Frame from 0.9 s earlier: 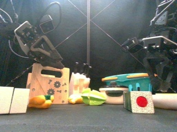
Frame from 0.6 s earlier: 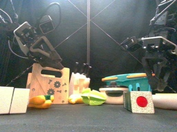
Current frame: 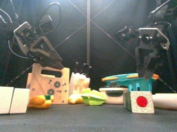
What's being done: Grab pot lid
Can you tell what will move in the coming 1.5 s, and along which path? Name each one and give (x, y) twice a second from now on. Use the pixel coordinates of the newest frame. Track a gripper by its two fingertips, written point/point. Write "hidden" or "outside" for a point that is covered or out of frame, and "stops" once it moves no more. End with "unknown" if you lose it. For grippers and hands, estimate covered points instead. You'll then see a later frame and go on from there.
robot's right gripper: (140, 69)/(146, 74) (125, 61)/(132, 66) (113, 68)/(121, 70) (108, 77)/(116, 79)

